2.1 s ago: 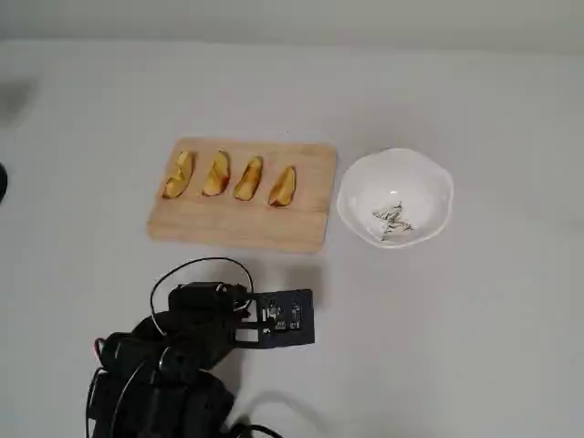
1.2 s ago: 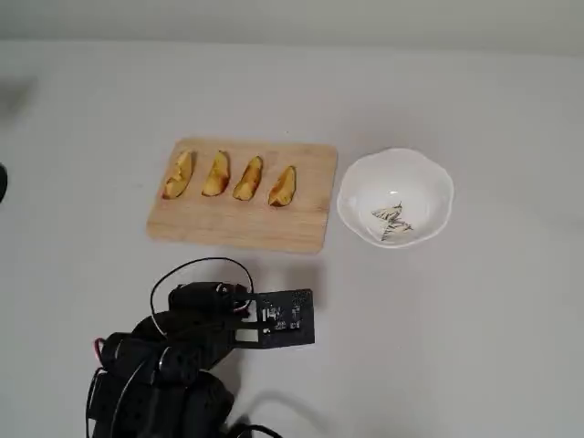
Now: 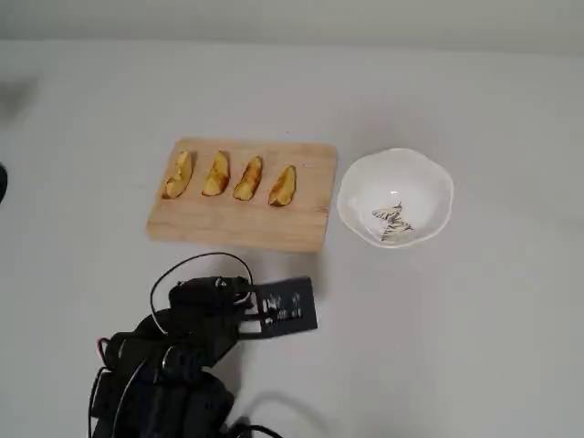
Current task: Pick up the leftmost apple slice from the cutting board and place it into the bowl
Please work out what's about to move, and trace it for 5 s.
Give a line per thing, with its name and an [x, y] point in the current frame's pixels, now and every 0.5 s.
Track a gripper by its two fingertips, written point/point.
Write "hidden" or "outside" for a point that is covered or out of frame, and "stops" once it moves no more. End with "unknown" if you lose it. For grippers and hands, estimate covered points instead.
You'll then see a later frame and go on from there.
apple slice: [179, 175] [179, 175] [179, 175] [179, 175] [178, 175] [174, 170] [172, 129] [300, 129] [380, 185] [387, 210] [386, 216]
black robot gripper: [220, 287]/[221, 296] [197, 241]/[202, 249] [173, 190]/[179, 199] [168, 172]/[179, 184] [171, 171]/[188, 185] [169, 166]/[186, 180] [166, 127]/[180, 142] [298, 123]/[298, 142] [384, 175]/[376, 192] [387, 180]/[379, 196] [332, 129]/[327, 145]

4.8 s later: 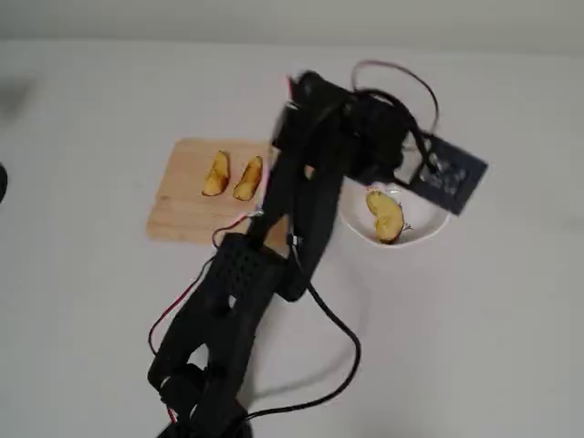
black robot gripper: [381, 163]/[373, 179] [236, 59]/[235, 78] outside [130, 209]/[141, 214] [151, 222]/[160, 228] [185, 244]/[190, 251] [219, 266]/[221, 274] [233, 275]/[233, 284] stops

